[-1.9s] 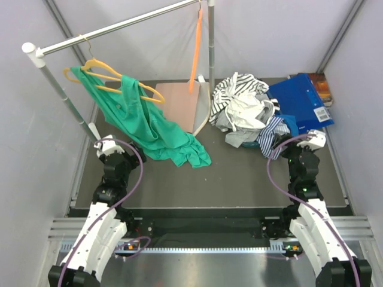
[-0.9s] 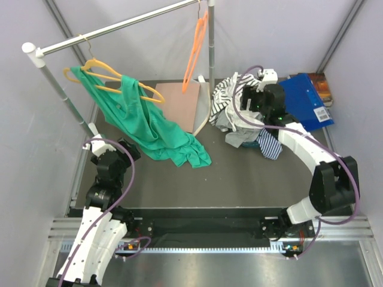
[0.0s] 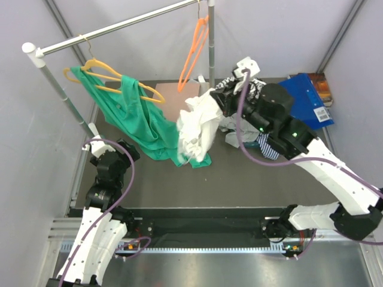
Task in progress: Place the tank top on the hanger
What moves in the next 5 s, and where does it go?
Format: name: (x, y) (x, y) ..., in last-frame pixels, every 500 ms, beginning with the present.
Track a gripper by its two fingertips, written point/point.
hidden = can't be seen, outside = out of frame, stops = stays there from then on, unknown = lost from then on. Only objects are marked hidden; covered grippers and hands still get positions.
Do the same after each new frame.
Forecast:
white tank top: (198, 126) (208, 178) stops
orange hanger: (194, 47) (193, 47) (194, 45) (192, 41) (197, 43) (196, 44) (184, 40) (187, 44) (201, 86) (226, 111) (235, 116)
robot's left gripper: (115, 158)/(133, 146) (123, 157)/(140, 148) (128, 158)/(145, 150) (127, 158)/(145, 150) (126, 158)/(144, 150) (126, 158)/(144, 150) (126, 158)/(144, 150) (133, 158)/(150, 152) (148, 165)/(165, 162) (176, 185)/(191, 187) (210, 185)/(220, 187)
robot's right gripper: (212, 91)/(212, 91) (203, 141)/(223, 131) (187, 69)/(211, 63) (163, 63)/(185, 61) (178, 67)/(194, 66) (189, 68)/(192, 67) (191, 66)/(192, 66) (204, 62)/(204, 62) (219, 107)/(220, 107) (242, 131)/(242, 131) (250, 130)/(250, 130)

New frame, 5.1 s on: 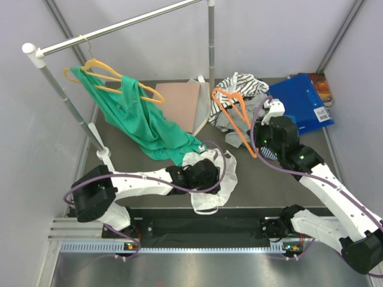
white tank top: (208, 178) (210, 177) (206, 163) (206, 161) (206, 161) (206, 161) (205, 160) (202, 159) stops
orange hanger: (235, 117) (235, 116) (230, 118) (227, 119) (226, 119) (227, 117) (221, 126) (211, 146) (208, 150) (209, 150) (205, 155)
green tank top: (144, 124) (144, 124) (135, 117) stops
robot's left gripper: (211, 186)/(220, 188) (197, 180)/(208, 179) (192, 148)/(204, 148) (182, 161)/(196, 164) (189, 171)/(199, 173) (195, 174)/(197, 174) (180, 146)/(180, 146) (161, 141)/(161, 141) (157, 143)/(157, 143) stops
robot's right gripper: (250, 131)/(250, 131) (250, 131)/(250, 131) (244, 133)/(244, 133) (242, 132)/(243, 132) (241, 132)/(241, 132) (243, 131)/(243, 131) (243, 137)/(244, 137) (233, 156)/(234, 156) (230, 162)/(230, 162) (233, 158)/(233, 158) (230, 166)/(230, 166)

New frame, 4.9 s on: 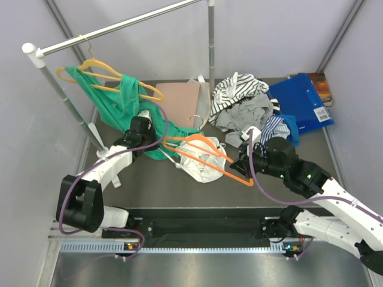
white tank top: (201, 158) (200, 159) (198, 159) (196, 158) (196, 158) (195, 157) (194, 158) (193, 158) (192, 159) (189, 159) (189, 159)
orange hanger: (206, 155) (199, 157) (195, 156) (193, 154) (191, 153) (189, 150) (187, 155) (185, 157) (180, 161) (176, 164) (174, 167)
green tank top: (134, 117) (134, 117) (132, 117) (130, 118) (128, 118) (123, 117) stops
yellow hanger: (107, 80) (108, 80) (108, 80) (108, 86) (108, 88) (102, 88) (100, 87) (98, 87) (98, 90) stops
robot's left gripper: (157, 144)/(157, 144) (160, 142)/(160, 142) (165, 135)/(165, 135) (152, 136)/(169, 138) (177, 135)/(192, 143) (174, 130)/(190, 134) (176, 125)/(190, 129) (184, 128)/(189, 129) (180, 134)/(180, 134) (173, 137)/(173, 137) (171, 139)/(171, 139)
robot's right gripper: (231, 164)/(231, 164) (225, 166)/(225, 165) (217, 163)/(217, 163) (218, 162)/(218, 162) (215, 161)/(215, 161) (214, 160)/(214, 160) (212, 163)/(212, 163) (211, 164)/(211, 164) (207, 169)/(219, 157) (215, 150)/(226, 146) (211, 157)/(219, 155)

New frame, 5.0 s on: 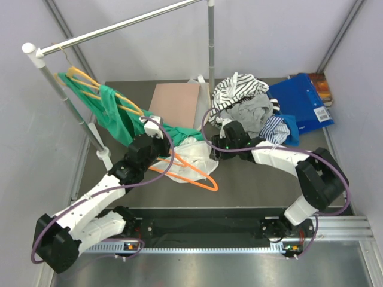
orange hanger: (174, 167) (172, 168) (171, 168) (170, 164) (169, 161) (167, 160) (167, 160) (167, 160) (167, 159) (169, 158) (173, 153)
robot's left gripper: (171, 139)/(171, 139) (170, 140)/(170, 140) (169, 140)/(169, 140) (169, 137)/(169, 137) (162, 130)/(162, 130) (160, 130)/(160, 130) (160, 130)/(160, 130) (160, 130)/(160, 130) (161, 130)/(161, 130) (162, 125)/(162, 125) (167, 123)/(167, 123)
robot's right gripper: (211, 156)/(218, 155) (211, 153)/(217, 152) (212, 155)/(216, 154) (225, 150)/(225, 150) (222, 149)/(236, 146) (214, 171)/(222, 169) (208, 171)/(215, 170) (210, 173)/(212, 172) (223, 176)/(223, 176) (226, 181)/(227, 181) (213, 181)/(213, 181)

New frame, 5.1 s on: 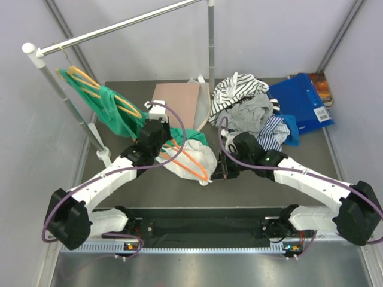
orange hanger: (174, 152) (175, 150) (175, 150) (173, 149) (174, 145) (174, 145) (174, 146) (174, 147) (177, 147) (180, 147) (184, 144)
robot's left gripper: (167, 122)/(167, 122) (168, 121)/(168, 121) (169, 123)/(169, 123) (163, 120)/(163, 120) (162, 114)/(162, 114) (166, 114)/(166, 114) (165, 118)/(165, 118) (165, 120)/(165, 120) (170, 119)/(170, 119) (172, 116)/(172, 116) (176, 114)/(176, 114)
robot's right gripper: (211, 178)/(211, 178) (212, 168)/(212, 168) (213, 162)/(213, 162) (216, 164)/(216, 164) (214, 173)/(214, 173) (207, 166)/(207, 166) (209, 162)/(209, 162) (214, 156)/(214, 156) (206, 149)/(206, 149) (198, 150)/(198, 150) (198, 146)/(205, 146)

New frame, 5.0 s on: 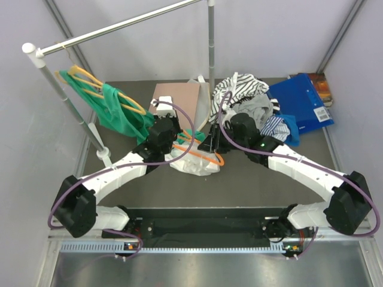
white tank top: (191, 158) (191, 159) (191, 159) (191, 159) (191, 159) (191, 159) (191, 159) (193, 160) (197, 161) (201, 161) (203, 161)
orange hanger: (184, 144) (182, 145) (181, 145) (181, 146) (183, 146) (184, 145) (183, 145) (190, 157) (196, 159) (203, 156) (206, 154)
robot's left gripper: (176, 114)/(176, 114) (175, 116)/(175, 116) (175, 117)/(175, 117) (177, 118)/(177, 118) (181, 119)/(181, 119) (181, 118)/(181, 118) (182, 117)/(182, 117) (163, 112)/(185, 114) (160, 116)/(182, 118) (168, 118)/(188, 126) (163, 118)/(184, 124)
robot's right gripper: (199, 147)/(204, 147) (204, 141)/(217, 138) (218, 155)/(224, 150) (213, 161)/(216, 158) (207, 153)/(209, 151) (205, 154)/(216, 144) (212, 164)/(214, 160) (221, 166)/(221, 166) (230, 162)/(230, 162) (236, 160)/(237, 160) (237, 160)/(237, 160)

